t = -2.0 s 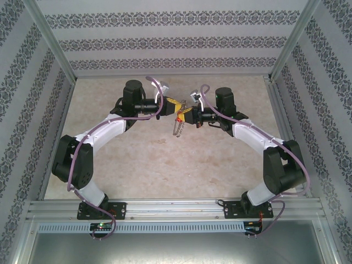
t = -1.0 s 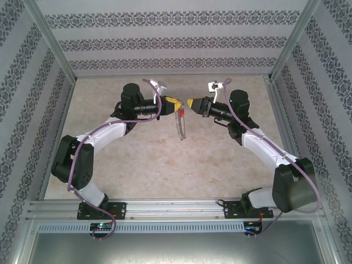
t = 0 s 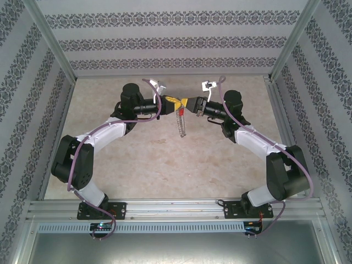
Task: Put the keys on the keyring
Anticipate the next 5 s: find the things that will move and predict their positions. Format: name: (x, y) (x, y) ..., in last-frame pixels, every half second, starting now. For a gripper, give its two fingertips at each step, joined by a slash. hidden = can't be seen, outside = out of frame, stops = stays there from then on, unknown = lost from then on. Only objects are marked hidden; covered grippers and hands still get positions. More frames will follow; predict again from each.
grey metal keyring plate with small rings: (181, 118) (180, 118) (180, 119) (180, 121) stops
key with red tag: (181, 111) (181, 111) (181, 112) (182, 114) (184, 115) (185, 118) (184, 119) (184, 118) (184, 119) (184, 117) (183, 116)
robot's left gripper: (180, 104)/(180, 104) (180, 104)/(180, 104) (180, 103)/(180, 103) (179, 102)/(181, 107) (178, 103)/(180, 109) (179, 107)/(181, 112) (182, 110)/(183, 115) (184, 109)/(185, 113) (185, 109)/(185, 111) (184, 109)/(184, 109) (184, 108)/(184, 108)
robot's right gripper: (182, 101)/(182, 101) (181, 102)/(182, 101) (182, 102)/(182, 102) (184, 102)/(184, 102) (185, 103)/(185, 103) (186, 109)/(186, 109) (185, 109)/(185, 109) (185, 109)/(185, 109) (185, 109)/(185, 108) (185, 107)/(185, 107) (183, 106)/(184, 105)

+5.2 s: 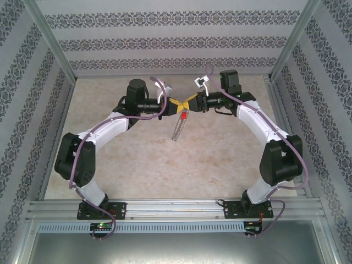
robot's right gripper: (183, 105)/(185, 103) (189, 92)/(192, 89) (192, 93)/(200, 89) (197, 94)/(211, 92) (194, 112)/(204, 110) (184, 119)/(192, 116) (184, 119)/(191, 115) (184, 119)/(188, 116) (183, 120)/(187, 116) (182, 120)/(186, 117) (182, 120)/(184, 117)

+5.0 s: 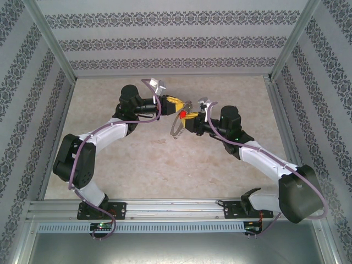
grey metal keyring plate with small rings: (181, 119) (181, 120) (182, 120) (183, 120) (182, 121) (181, 122) (181, 121) (182, 118) (181, 109) (176, 97) (172, 106)
key with red tag: (183, 113) (183, 113) (185, 115) (186, 117) (186, 114) (187, 112) (187, 109) (186, 105) (180, 97) (175, 94) (172, 115)
robot's left gripper: (182, 104)/(182, 104) (183, 104)/(183, 104) (183, 104)/(183, 104) (182, 106)/(182, 106) (182, 108)/(182, 108) (181, 108)/(181, 108) (181, 108)/(181, 108) (176, 103)/(179, 109) (161, 97)/(168, 102) (151, 95)/(159, 99) (151, 95)/(159, 99)
robot's right gripper: (182, 120)/(184, 117) (181, 116)/(183, 115) (182, 116)/(183, 116) (187, 118)/(187, 118) (187, 115)/(187, 115) (189, 112)/(189, 112) (189, 110)/(189, 109) (188, 105)/(188, 105) (180, 96)/(180, 96) (176, 89)/(176, 89) (172, 115)/(172, 115)

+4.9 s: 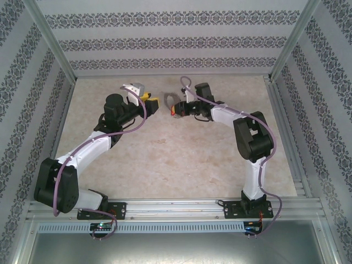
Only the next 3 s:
grey metal keyring plate with small rings: (173, 104) (168, 112) (168, 115) stops
key with red tag: (173, 112) (167, 127) (162, 131) (158, 135) stops
robot's left gripper: (151, 95)/(159, 99) (150, 96)/(158, 100) (151, 97)/(159, 101) (138, 97)/(155, 104) (111, 118)/(131, 121) (105, 125)/(125, 126) (103, 120)/(122, 121)
robot's right gripper: (173, 109)/(173, 109) (167, 125)/(167, 125) (161, 139)/(168, 139) (187, 113)/(201, 114) (225, 111)/(244, 113) (229, 122)/(248, 123) (229, 120)/(247, 120)

